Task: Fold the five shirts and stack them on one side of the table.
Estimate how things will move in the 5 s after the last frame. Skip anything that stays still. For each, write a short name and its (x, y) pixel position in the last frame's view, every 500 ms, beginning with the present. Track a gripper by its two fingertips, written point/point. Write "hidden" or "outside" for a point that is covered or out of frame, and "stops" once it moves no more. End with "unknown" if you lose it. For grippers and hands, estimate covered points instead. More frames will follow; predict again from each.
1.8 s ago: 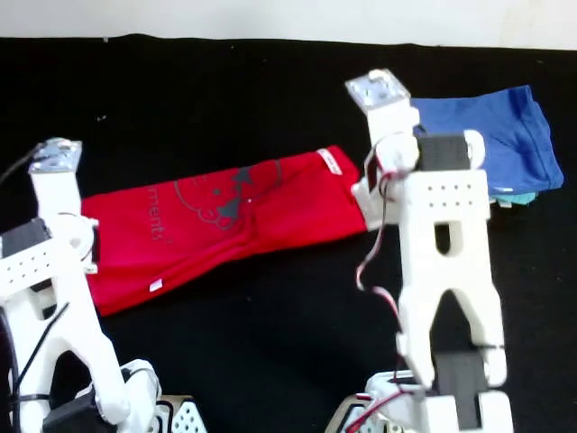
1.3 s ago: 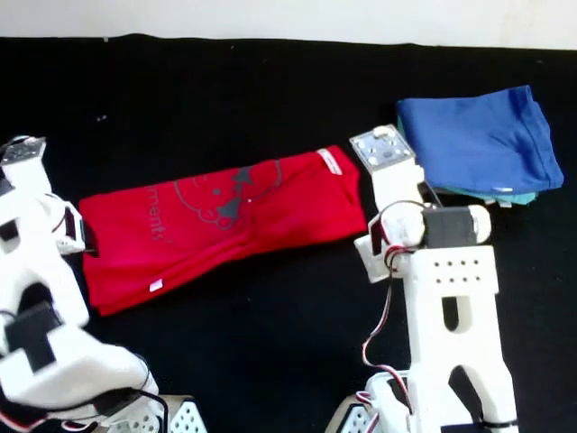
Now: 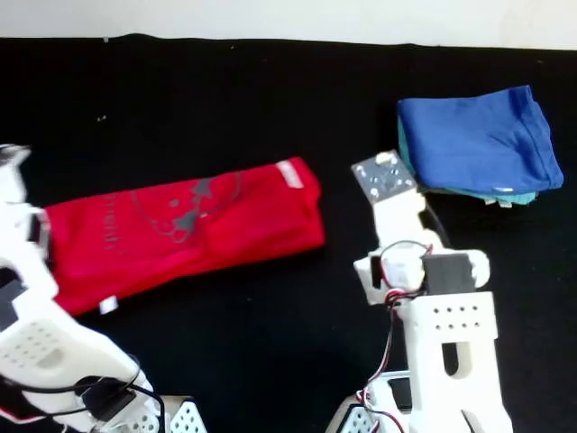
red printed shirt: (179, 235) (197, 229) (215, 223) (223, 218) (230, 211) stops
left gripper: (49, 254)/(43, 258) (120, 227)/(115, 228) (191, 200)/(186, 198) (250, 196)/(244, 193) (269, 184)/(257, 179) (250, 189)/(228, 180) (228, 195)/(206, 186) (245, 191)/(226, 183) (261, 188)/(245, 180) (194, 223)/(176, 220) (165, 241)/(147, 240)
right gripper: (377, 257)/(397, 251) (372, 280)/(389, 274) (367, 302)/(381, 297) (366, 300)/(380, 295) (366, 300)/(380, 294) (366, 300)/(380, 294) (366, 300)/(380, 294) (366, 300)/(380, 294) (366, 300)/(380, 294) (366, 300)/(380, 294) (367, 295)/(383, 289)

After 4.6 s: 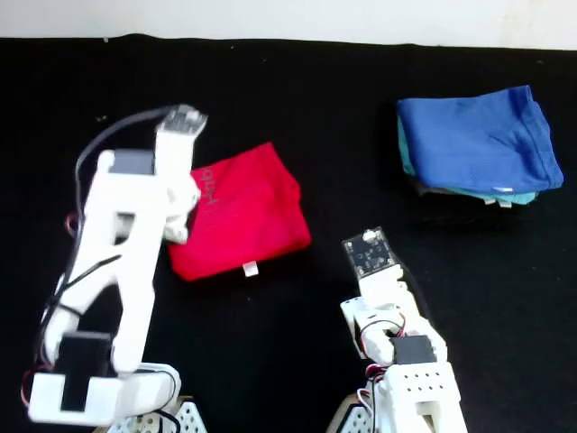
red printed shirt: (231, 212) (231, 212) (231, 212) (231, 212) (231, 212) (231, 212) (230, 211) (250, 198) (313, 163) (391, 112) (450, 103)
left gripper: (180, 230)/(162, 227) (162, 244)/(143, 243) (143, 258)/(125, 259) (133, 269)/(116, 271) (129, 278)/(114, 282) (126, 284)/(113, 288) stops
right gripper: (366, 300)/(380, 294) (368, 294)/(384, 288) (369, 289)/(388, 282) (345, 258)/(367, 251) (303, 211)/(330, 202) (267, 184)/(295, 176) (252, 187)/(271, 181) (278, 174)/(286, 171) (341, 136)/(349, 134) (416, 87)/(424, 87) (473, 73)/(481, 73)

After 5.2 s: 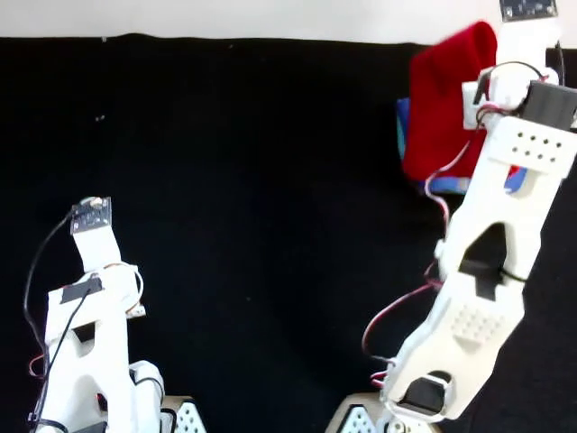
red printed shirt: (469, 110) (473, 126) (485, 133) (487, 140) stops
left gripper: (126, 284)/(113, 288) (126, 284)/(113, 288) (126, 284)/(113, 288) (126, 284)/(113, 288) (126, 284)/(113, 288) (126, 284)/(113, 288) (126, 284)/(113, 288) (126, 284)/(113, 288) (126, 284)/(113, 288) (56, 290)/(38, 301) outside
right gripper: (491, 77)/(499, 77) (510, 101)/(518, 101) (518, 110)/(528, 110) (526, 110)/(548, 110) (506, 99)/(531, 99) (479, 86)/(506, 84) (426, 160)/(449, 156) (366, 255)/(384, 250) (371, 278)/(387, 275) stops

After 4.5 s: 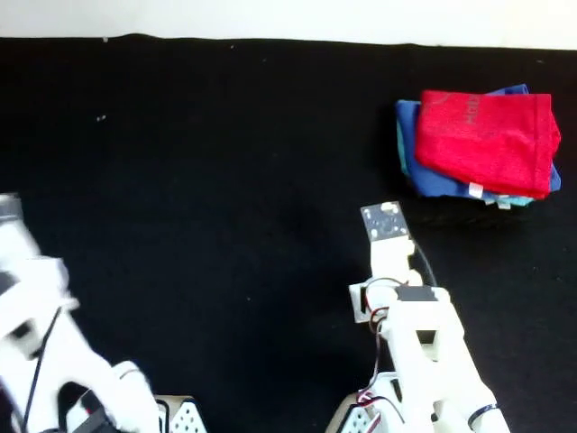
white printed shirt: hidden hidden hidden hidden (41, 215) (126, 227) (189, 236) (189, 236) (194, 236) (207, 234) (220, 232)
left gripper: (56, 290)/(38, 301) outside outside outside (115, 185)/(108, 186) (190, 191)/(164, 184) (197, 208)/(155, 203) (118, 232)/(75, 240) (114, 240)/(75, 248) (130, 240)/(91, 244) (145, 239)/(106, 240)
right gripper: (374, 277)/(389, 274) (374, 277)/(389, 274) (374, 277)/(389, 274) (374, 277)/(389, 274) (374, 277)/(389, 274) (374, 277)/(389, 274) (366, 276)/(384, 271) (334, 279)/(356, 266) (318, 276)/(338, 259) (353, 255)/(368, 244) (388, 234)/(397, 230)

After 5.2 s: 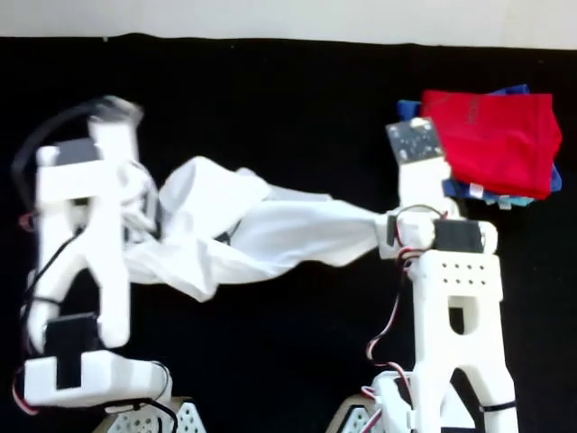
white printed shirt: (225, 231) (225, 233) (225, 234) (225, 232) (225, 231) (225, 231) (225, 229) (233, 222) (254, 204) (273, 189) (293, 184)
left gripper: (151, 239)/(113, 239) (182, 271)/(145, 263) (204, 292)/(170, 279) (201, 287)/(169, 276) (195, 283)/(165, 272) (206, 289)/(186, 280) (203, 279)/(195, 276) (189, 251)/(182, 249) (148, 202)/(141, 202) (102, 169)/(93, 170) (78, 163)/(67, 163)
right gripper: (402, 226)/(409, 224) (404, 226)/(412, 224) (406, 226)/(413, 224) (406, 227)/(413, 225) (406, 228)/(413, 226) (406, 228)/(413, 226) (406, 228)/(413, 226) (410, 220)/(418, 218) (430, 172)/(439, 170) (476, 97)/(489, 95) (532, 69)/(550, 67)

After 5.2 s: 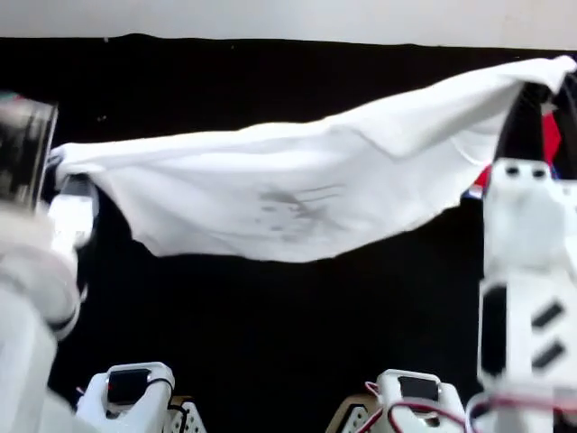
white printed shirt: (302, 176) (298, 266) (316, 236) (308, 286) (296, 225) (285, 211) (276, 216) (266, 221) (274, 231) (279, 241) (279, 244)
left gripper: (72, 162)/(59, 162) (32, 209)/(16, 207) (68, 195)/(54, 191) (62, 235)/(47, 232) (103, 181)/(93, 181) (116, 171)/(108, 171) (119, 178)/(112, 178) (122, 185)/(115, 185) (133, 237)/(127, 236) (147, 281)/(141, 279) (151, 292)/(144, 290)
right gripper: (546, 74)/(566, 72) (564, 152)/(575, 150) (564, 155)/(575, 153) (569, 205)/(575, 203) (464, 75)/(477, 71) (412, 64)/(425, 60) (380, 93)/(389, 90) (347, 122)/(354, 120) (368, 172)/(375, 170) (391, 226)/(398, 224) (388, 257)/(395, 255)

